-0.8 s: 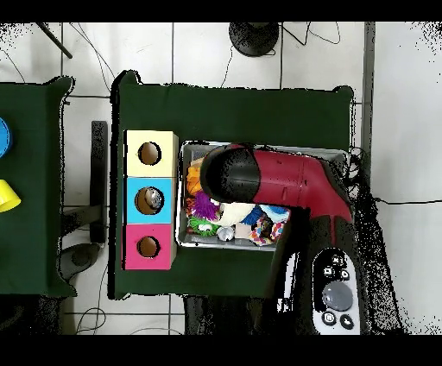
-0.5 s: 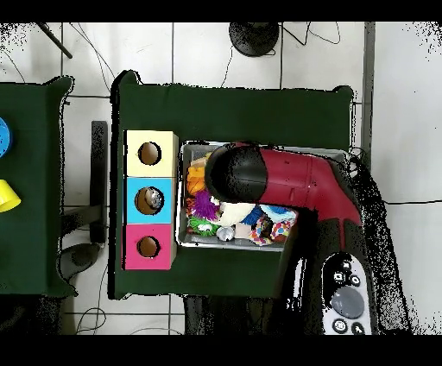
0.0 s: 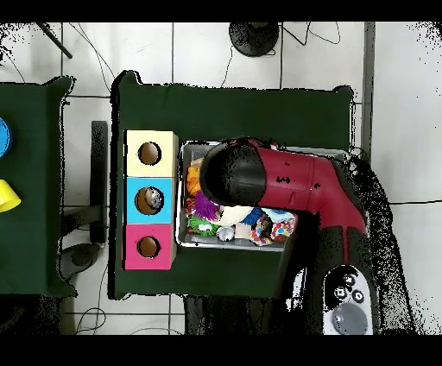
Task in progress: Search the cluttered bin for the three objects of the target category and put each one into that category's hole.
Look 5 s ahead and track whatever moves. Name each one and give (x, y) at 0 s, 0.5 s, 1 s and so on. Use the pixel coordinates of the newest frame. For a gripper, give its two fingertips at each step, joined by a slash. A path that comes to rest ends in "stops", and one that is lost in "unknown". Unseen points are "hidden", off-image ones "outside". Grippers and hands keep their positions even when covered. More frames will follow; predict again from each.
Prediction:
gripper: (257, 143)/(257, 143) (230, 142)/(230, 142) (208, 143)/(208, 143) (208, 152)/(208, 152) (186, 165)/(186, 165) (165, 172)/(165, 172) (166, 174)/(167, 174) (169, 179)/(169, 179) (168, 188)/(168, 188) (161, 195)/(161, 195) (156, 198)/(156, 199)

